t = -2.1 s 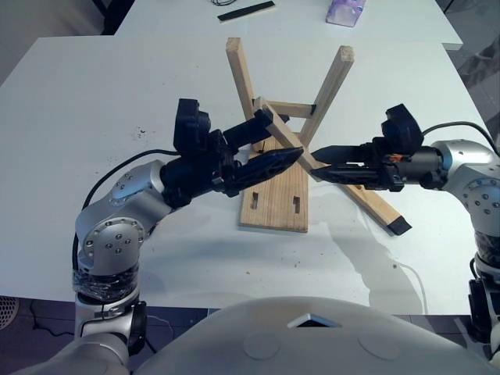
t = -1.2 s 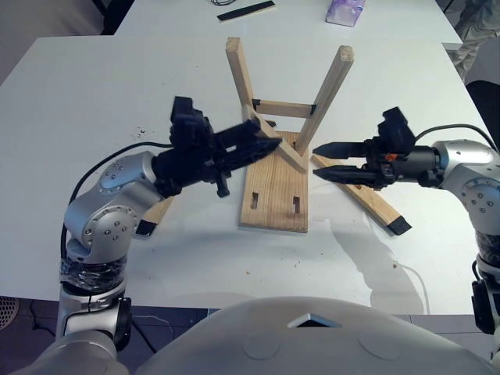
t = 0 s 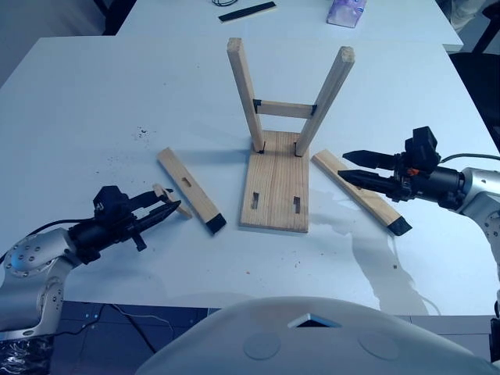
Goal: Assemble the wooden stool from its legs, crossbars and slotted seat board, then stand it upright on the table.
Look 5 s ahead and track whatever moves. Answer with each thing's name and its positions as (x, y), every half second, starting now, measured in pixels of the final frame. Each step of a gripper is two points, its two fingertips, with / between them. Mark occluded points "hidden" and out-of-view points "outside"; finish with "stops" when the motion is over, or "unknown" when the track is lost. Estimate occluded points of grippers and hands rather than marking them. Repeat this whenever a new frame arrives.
short wooden crossbar: (173, 201) (171, 186) (170, 171) (177, 165) (176, 163) (182, 170) (181, 170) (181, 170) (180, 170) (182, 169) (185, 168)
left gripper: (173, 190)/(181, 202) (171, 175)/(180, 186) (170, 161)/(180, 171) (179, 155)/(188, 166) (177, 153)/(186, 161) (177, 173)/(198, 184) (152, 118)/(177, 137) (151, 42)/(179, 59) (180, 90)/(202, 102) (181, 135)/(199, 150) (182, 180)/(197, 197)
right gripper: (342, 155)/(337, 173) (340, 159)/(335, 176) (337, 162)/(332, 180) (334, 167)/(329, 184) (333, 168)/(328, 185) (334, 166)/(330, 184) (337, 167)/(333, 185) (337, 166)/(334, 184) (328, 170)/(324, 187) (330, 174)/(325, 191) (331, 179)/(325, 195)

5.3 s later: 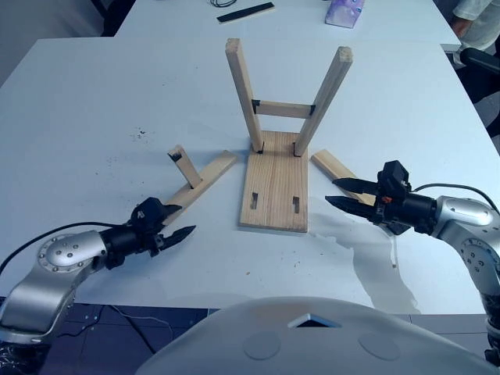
short wooden crossbar: (186, 167) (185, 165) (183, 163) (187, 129) (195, 74) (211, 50) (239, 75) (268, 100) (287, 129) (284, 157) (285, 170)
slotted wooden leg: (193, 191) (192, 189) (192, 187) (221, 157) (271, 108) (307, 84) (323, 100) (340, 116) (350, 135) (342, 159) (341, 171)
left gripper: (182, 207)/(195, 226) (180, 200)/(194, 215) (179, 192)/(193, 204) (198, 169)/(215, 185) (232, 136)/(251, 161) (249, 124)/(269, 153) (239, 145)/(257, 170) (230, 166)/(245, 188) (218, 176)/(233, 196) (224, 186)/(239, 207) (228, 191)/(242, 213)
right gripper: (332, 181)/(325, 198) (331, 180)/(324, 196) (330, 178)/(324, 194) (320, 158)/(316, 180) (304, 125)/(304, 159) (300, 107)/(301, 146) (316, 111)/(312, 143) (331, 114)/(324, 141) (342, 129)/(334, 152) (335, 155)/(327, 177) (334, 167)/(328, 187)

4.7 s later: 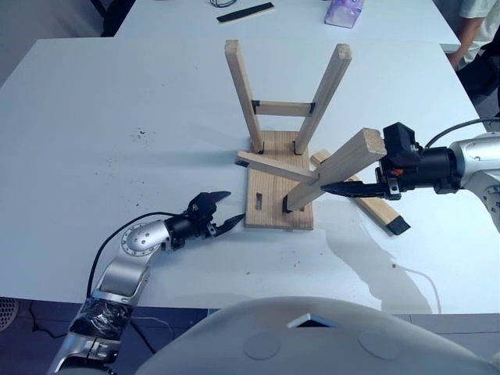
short wooden crossbar: (277, 168) (291, 171) (293, 173) (288, 166) stops
slotted wooden leg: (334, 170) (346, 171) (348, 170) (341, 161) stops
slotted wooden leg: (361, 192) (362, 193) (362, 193) (361, 193) (362, 193) (361, 193) (367, 168) (411, 44) (367, 66) (284, 125) (271, 129)
wooden seat board with two braced legs: (283, 148) (290, 146) (291, 143) (285, 137) stops
left gripper: (231, 192)/(245, 214) (226, 191)/(240, 212) (225, 190)/(239, 211) (228, 190)/(242, 211) (223, 192)/(240, 211) (211, 190)/(230, 207) (199, 155)/(222, 171) (191, 34)/(225, 57) (297, 55)/(318, 110) (317, 52)/(341, 107) (302, 98)/(310, 136)
right gripper: (328, 167)/(320, 187) (338, 166)/(333, 187) (339, 164)/(335, 186) (331, 161)/(326, 182) (361, 173)/(350, 200) (382, 194)/(364, 217) (382, 175)/(366, 189) (416, 53)/(400, 65) (395, 87)/(384, 143) (348, 148)/(344, 190) (337, 155)/(335, 196)

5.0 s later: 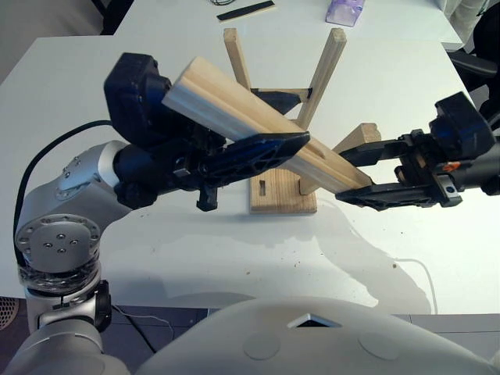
slotted wooden leg: (271, 129) (166, 124) (186, 138) (217, 152) (226, 170) (229, 162) (237, 153) (236, 155) (235, 161) (238, 165) (247, 157)
left gripper: (302, 98)/(310, 136) (192, 91)/(201, 127) (201, 118)/(210, 145) (230, 136)/(238, 160) (241, 154)/(247, 181) (246, 147)/(249, 173) (255, 138)/(257, 162) (255, 142)/(255, 168) (254, 150)/(254, 176) (258, 154)/(258, 178) (265, 145)/(266, 167)
right gripper: (337, 155)/(335, 196) (412, 43)/(420, 76) (405, 65)/(399, 90) (388, 87)/(378, 112) (380, 91)/(370, 117) (372, 99)/(362, 124) (369, 103)/(358, 127) (367, 102)/(356, 127) (366, 102)/(355, 127) (364, 101)/(352, 126) (368, 94)/(355, 117)

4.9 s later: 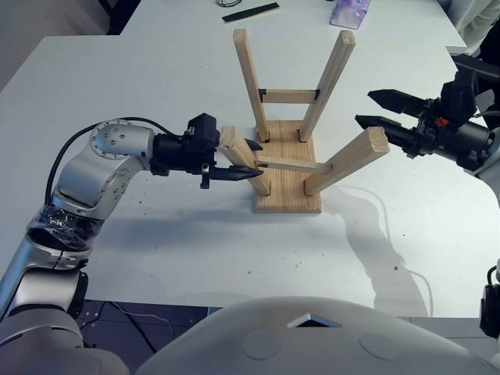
short wooden crossbar: (294, 165) (300, 141) (300, 125) (299, 125) (297, 125) (294, 126) (288, 127) (288, 126) (277, 126) (265, 125) (253, 124)
slotted wooden leg: (347, 161) (348, 131) (345, 112) (343, 110) (341, 107) (337, 107) (330, 109) (330, 108) (319, 104) (281, 121) (243, 138)
slotted wooden leg: (245, 161) (255, 142) (258, 129) (259, 127) (260, 125) (257, 125) (251, 126) (251, 125) (243, 127) (248, 111) (253, 95)
wooden seat board with two braced legs: (289, 134) (287, 119) (281, 108) (281, 106) (280, 105) (277, 105) (272, 106) (272, 106) (261, 106) (284, 124) (306, 143)
left gripper: (263, 148)/(264, 172) (270, 129)/(275, 150) (271, 116)/(277, 135) (271, 113)/(278, 133) (272, 110)/(279, 130) (269, 110)/(277, 130) (263, 112)/(270, 131) (264, 111)/(272, 131) (254, 112)/(265, 133) (231, 154)/(243, 171) (208, 195)/(222, 208)
right gripper: (368, 94)/(355, 117) outside (286, 77)/(259, 88) outside outside outside (363, 58)/(330, 79) (383, 62)/(355, 92) (352, 77)/(327, 105) (369, 114)/(344, 141) (387, 152)/(362, 177)

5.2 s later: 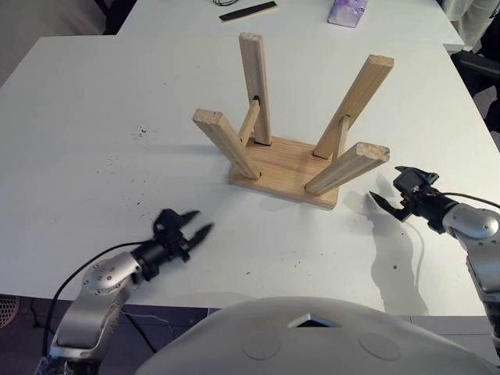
short wooden crossbar: (248, 124) (247, 126) (242, 127) (242, 128) (245, 129) (241, 128) (234, 132) hidden (372, 103) (357, 110) (366, 130)
slotted wooden leg: (227, 145) (226, 147) (225, 122) (232, 118) (238, 123) (234, 121) (225, 112) (218, 71) (344, 103) (328, 109) (338, 130)
slotted wooden leg: (255, 88) (252, 91) (247, 115) (247, 147) (248, 159) (246, 158) (237, 158) hidden (397, 87) (380, 95) (391, 111)
wooden seat board with two braced legs: (316, 150) (314, 151) (307, 155) (303, 167) (303, 173) (295, 175) (280, 173) (257, 125) (356, 36) (343, 44) (353, 61)
left gripper: (199, 211)/(213, 223) (212, 172)/(226, 185) (198, 173)/(215, 187) (193, 180)/(210, 195) (190, 185)/(204, 200) (191, 187)/(204, 201) (164, 177)/(180, 187) (130, 168)/(148, 176) (126, 166)/(145, 172) (134, 164)/(153, 170) (137, 167)/(157, 171)
right gripper: (395, 167)/(370, 191) (365, 173)/(342, 198) (367, 169)/(349, 201) (373, 167)/(359, 203) (360, 179)/(349, 217) (332, 196)/(318, 229) (309, 199)/(292, 220) (294, 136)/(278, 141) (398, 52)/(403, 28) (383, 60)/(384, 37) (387, 92)/(412, 62)

